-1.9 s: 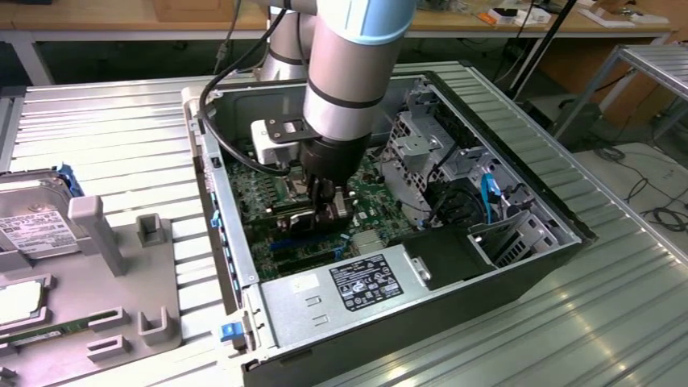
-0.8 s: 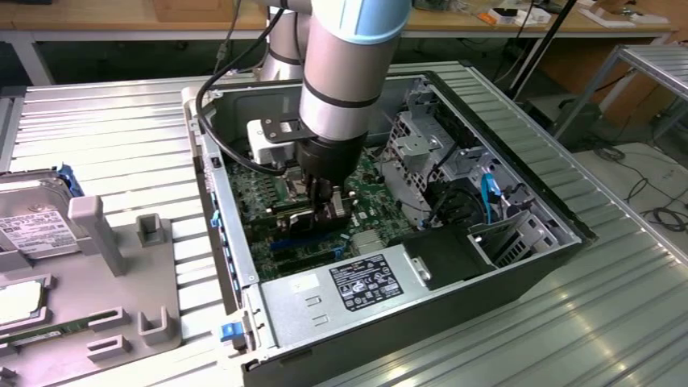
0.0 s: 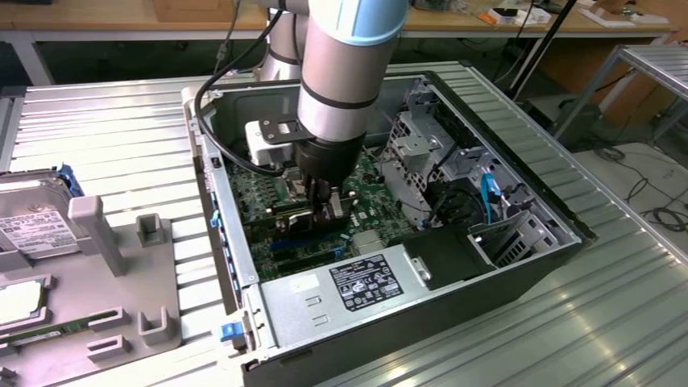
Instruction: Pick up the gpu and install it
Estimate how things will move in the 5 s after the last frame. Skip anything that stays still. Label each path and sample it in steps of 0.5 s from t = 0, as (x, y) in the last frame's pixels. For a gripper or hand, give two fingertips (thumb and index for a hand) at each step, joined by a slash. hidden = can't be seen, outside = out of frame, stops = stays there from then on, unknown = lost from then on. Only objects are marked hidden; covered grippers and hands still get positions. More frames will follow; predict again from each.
human hand: outside outside outside outside outside outside (679, 230)/(684, 307) (681, 228)/(686, 306) (683, 229)/(686, 290) (685, 230)/(686, 260) (685, 231)/(686, 261)

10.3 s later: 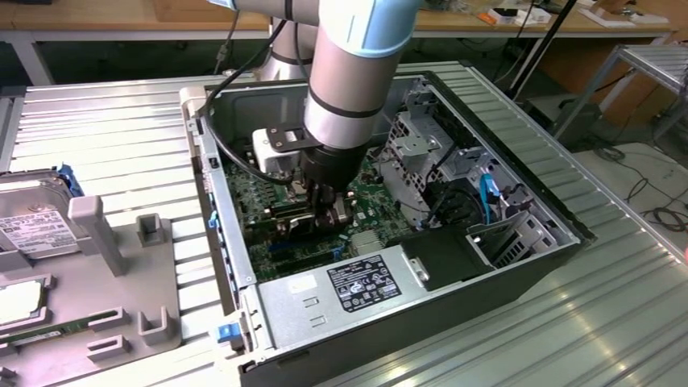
gripper: (312, 219)/(316, 229) (312, 220)/(315, 230) (310, 221)/(313, 230) (307, 221)/(311, 230) (307, 220)/(310, 229) (307, 220)/(310, 229) (307, 221)/(311, 230) (307, 221)/(311, 230) (305, 215)/(313, 235) (305, 212)/(314, 235) (307, 198)/(316, 222)

